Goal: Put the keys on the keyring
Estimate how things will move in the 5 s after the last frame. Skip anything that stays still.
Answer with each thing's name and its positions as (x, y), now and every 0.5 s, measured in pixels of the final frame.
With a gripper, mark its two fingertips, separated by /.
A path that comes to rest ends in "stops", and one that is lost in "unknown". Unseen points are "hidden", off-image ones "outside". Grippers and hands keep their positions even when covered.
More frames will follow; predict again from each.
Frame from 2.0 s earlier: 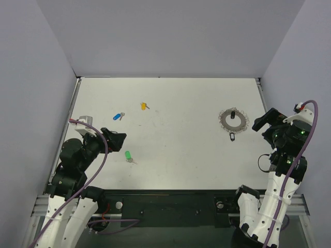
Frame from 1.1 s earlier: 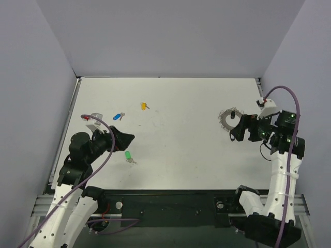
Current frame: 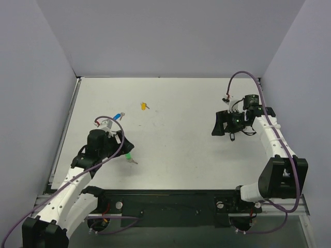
key with green tag: (130, 158) (130, 158) (130, 158) (130, 158) (131, 158) (133, 158) (133, 158) (134, 158) (133, 157) (133, 157) (137, 156)
robot's left gripper: (121, 149)/(133, 146) (127, 146)/(140, 144) (124, 158)/(132, 156) (123, 160)/(128, 158) (126, 160)/(129, 159) (127, 160)/(129, 159) (128, 159)/(130, 159) (129, 159)/(130, 159) (129, 159)/(130, 159) (130, 159)/(130, 159) (133, 156)/(133, 156)

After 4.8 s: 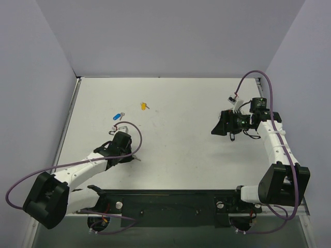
key with green tag: (134, 157) (142, 156) (163, 156) (180, 159) (185, 161) (188, 162) stops
robot's left gripper: (131, 157)/(131, 157) (140, 154)/(140, 154) (163, 153)/(163, 153) (180, 156)/(180, 156) (186, 159)/(186, 159) (182, 158)/(182, 158) (181, 161)/(181, 161) (186, 163)/(186, 163) (186, 161)/(186, 161) (188, 159)/(188, 159) (188, 159)/(188, 159)
robot's right gripper: (212, 132)/(222, 130) (212, 133)/(222, 131) (209, 150)/(213, 141) (203, 167)/(196, 152) (198, 163)/(193, 155) (199, 158)/(194, 149) (204, 161)/(202, 150) (198, 169)/(195, 160) (194, 164)/(191, 156) (191, 163)/(189, 159) (190, 163)/(189, 159)

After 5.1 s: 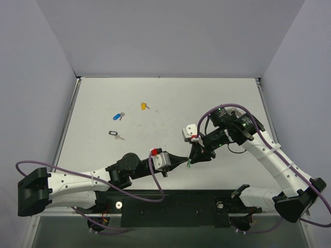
key with green tag: (189, 164) (189, 163) (189, 164) (189, 164) (190, 164) (191, 163) (192, 165) (194, 166) stops
robot's left gripper: (188, 159)/(188, 159) (188, 159)/(188, 159) (188, 161)/(188, 161) (188, 162)/(188, 162) (188, 162)/(188, 162) (182, 156)/(185, 166) (179, 157)/(184, 167) (188, 157)/(191, 162) (191, 160)/(193, 166) (193, 162)/(194, 165) (194, 164)/(195, 166)
robot's right gripper: (190, 163)/(189, 159) (190, 163)/(189, 159) (190, 163)/(189, 159) (190, 162)/(189, 159) (189, 162)/(189, 160) (190, 161)/(190, 160) (195, 162)/(194, 160) (195, 164)/(195, 162) stops

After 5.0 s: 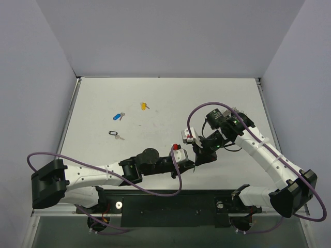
key with green tag: (194, 168) (194, 168) (194, 167) (191, 162) (190, 159) (191, 158) (191, 158) (191, 158) (192, 158) (195, 160) (199, 164)
robot's left gripper: (194, 164)/(195, 166) (194, 164)/(194, 164) (194, 163)/(194, 163) (187, 156)/(187, 156) (189, 154)/(189, 154) (190, 153)/(190, 153) (190, 152)/(190, 152) (190, 150)/(190, 150) (190, 150)/(190, 150) (183, 146)/(188, 154) (193, 160)/(196, 169)
robot's right gripper: (196, 165)/(196, 163) (196, 165)/(196, 164) (197, 168)/(195, 161) (198, 161)/(196, 151) (195, 155)/(194, 149) (193, 154)/(193, 149) (192, 152)/(192, 150) (192, 152)/(191, 150) (191, 153)/(191, 151) (196, 156)/(196, 155) (205, 167)/(204, 165)

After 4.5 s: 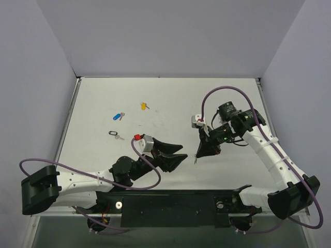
key with green tag: (195, 160) (199, 164) (203, 169) (204, 170) (203, 170) (201, 168) (198, 166) (197, 164) stops
robot's left gripper: (182, 146)/(187, 154) (194, 160)/(196, 169) (201, 167)/(202, 172) (201, 165)/(202, 168) (202, 165)/(203, 167) (203, 166)/(203, 166) (195, 164)/(195, 164) (195, 161)/(195, 161) stops
robot's right gripper: (197, 157)/(197, 155) (205, 167)/(204, 165) (205, 167)/(204, 166) (205, 167)/(204, 166) (205, 167)/(204, 166) (205, 167)/(204, 165) (206, 167)/(203, 158) (200, 163)/(197, 157) (198, 162)/(197, 159) stops

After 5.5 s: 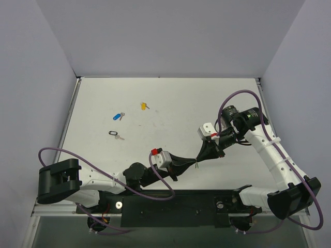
key with green tag: (197, 164) (203, 166) (215, 170) (222, 171) (218, 162) (213, 155) stops
robot's left gripper: (195, 160)/(195, 160) (181, 155)/(185, 163) (164, 159)/(169, 167) (159, 160)/(164, 167) (158, 160)/(163, 167) (157, 160)/(163, 167) (157, 160)/(163, 168) (157, 160)/(163, 168) (157, 160)/(163, 168) (157, 160)/(163, 168) (136, 132)/(149, 134)
robot's right gripper: (197, 161)/(196, 159) (204, 162)/(203, 161) (219, 169)/(219, 167) (224, 168)/(225, 166) (217, 156)/(218, 155) (210, 151)/(210, 150) (208, 151)/(209, 150) (208, 150)/(209, 149) (207, 149)/(210, 147) (210, 142)/(214, 140) (226, 133)/(231, 131)

